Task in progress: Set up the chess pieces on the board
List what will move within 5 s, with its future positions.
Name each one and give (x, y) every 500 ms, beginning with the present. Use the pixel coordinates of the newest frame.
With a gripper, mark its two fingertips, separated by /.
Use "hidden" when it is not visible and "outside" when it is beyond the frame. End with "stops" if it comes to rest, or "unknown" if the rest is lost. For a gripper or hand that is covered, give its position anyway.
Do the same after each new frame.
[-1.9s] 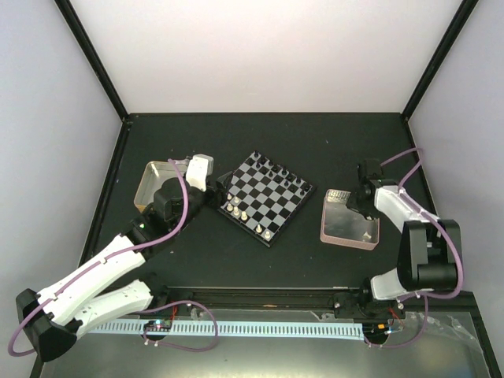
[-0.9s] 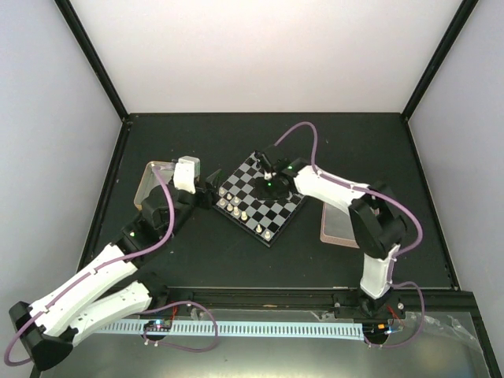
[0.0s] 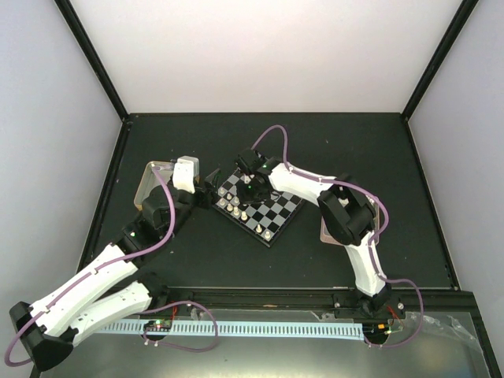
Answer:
right gripper: (240, 201)/(245, 204) (240, 203)/(246, 206) (257, 190)/(262, 194) (294, 189)/(299, 194) (342, 201)/(348, 206) (352, 204)/(357, 209) (354, 204)/(361, 209) (355, 204)/(361, 209) (356, 205)/(361, 209) (356, 205)/(360, 208) (334, 197)/(338, 201)

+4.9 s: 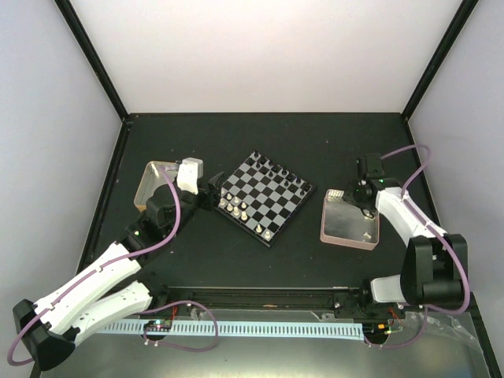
right gripper: (344, 198)/(347, 202) (277, 195)/(281, 198) (261, 202)/(266, 205) (246, 209)/(251, 212) (246, 209)/(252, 212) (272, 199)/(278, 204) (324, 200)/(329, 204) (351, 208)/(357, 213) (352, 209)/(357, 213) (353, 209)/(357, 213) (345, 206)/(349, 209)

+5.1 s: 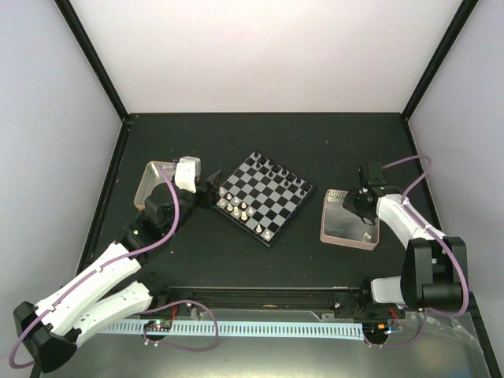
right gripper: (343, 205)/(347, 208) (299, 195)/(303, 198) (259, 209)/(263, 212) (256, 214)/(260, 217) (255, 215)/(260, 218) (254, 210)/(260, 214) (303, 197)/(309, 201) (348, 206)/(353, 211) (351, 206)/(357, 210) (352, 206)/(356, 209) (351, 203)/(354, 206)

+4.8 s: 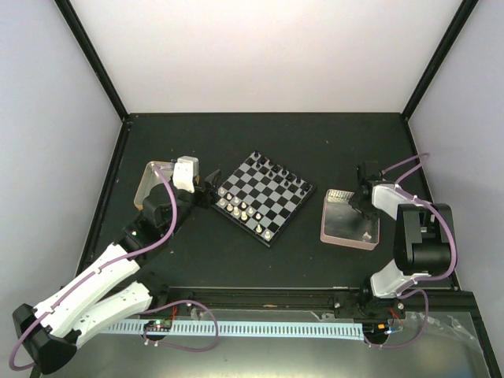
white chess bishop: hidden hidden (317, 172) (286, 185) (278, 193) (276, 196) (265, 202) hidden hidden hidden hidden
left gripper: (220, 169)/(215, 189) (222, 170)/(217, 190) (256, 181)/(250, 193) (271, 178)/(268, 192) (279, 186)/(277, 191) (279, 191)/(277, 194) (267, 197)/(264, 201) (258, 209)/(254, 214) (254, 220)/(250, 224) (254, 223)/(250, 220) (254, 224)/(250, 220)
right gripper: (352, 206)/(356, 209) (348, 198)/(351, 201) (318, 176)/(319, 180) (288, 186)/(288, 190) (279, 192)/(279, 197) (278, 189)/(276, 202) (285, 184)/(287, 198) (299, 182)/(301, 196) (310, 182)/(310, 196) stops

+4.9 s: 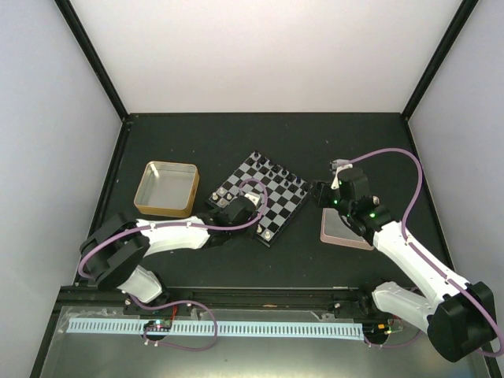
small white chess piece: hidden hidden hidden hidden hidden hidden (366, 236) (366, 235) (367, 234) (365, 221) (359, 213)
pink metal tin: (350, 220) (350, 220) (350, 220) (350, 220) (350, 220) (350, 220) (350, 220) (350, 219) (351, 218) (347, 219) (336, 220)
left gripper: (254, 224)/(250, 220) (254, 224)/(250, 220) (254, 222)/(249, 220) (254, 223)/(249, 220) (255, 224)/(249, 220) (255, 220)/(248, 219) (252, 204)/(246, 214) (243, 188)/(237, 203) (235, 174)/(229, 194) stops
right gripper: (311, 183)/(311, 197) (312, 183)/(312, 198) (315, 183)/(315, 198) (316, 183)/(316, 198) (315, 183)/(315, 198) (317, 184)/(316, 197) (328, 186)/(327, 195) (337, 185)/(339, 193) (344, 185)/(348, 192) (327, 195)/(332, 200) (312, 199)/(316, 205)

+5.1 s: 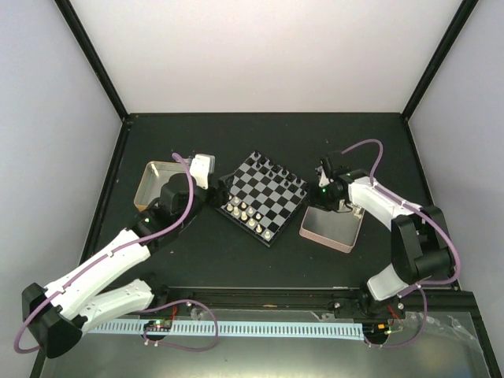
small white chess piece: (357, 212) hidden hidden hidden hidden hidden hidden (302, 178) (290, 188) (280, 197) (277, 200)
left gripper: (234, 173)/(228, 193) (233, 174)/(228, 193) (233, 175)/(228, 193) (233, 175)/(228, 193) (232, 175)/(228, 193) (232, 175)/(228, 193) (236, 176)/(231, 193) (255, 176)/(253, 186) (271, 183)/(269, 190) (281, 191)/(279, 194) (280, 194)/(278, 197)
right gripper: (308, 200)/(313, 206) (322, 205)/(328, 210) (331, 209)/(337, 213) (331, 208)/(336, 212) (331, 207)/(336, 211) (331, 205)/(335, 209) (332, 208)/(335, 211) (303, 181)/(303, 185) (290, 188)/(290, 193) (281, 195)/(281, 201) (278, 199)/(278, 203)

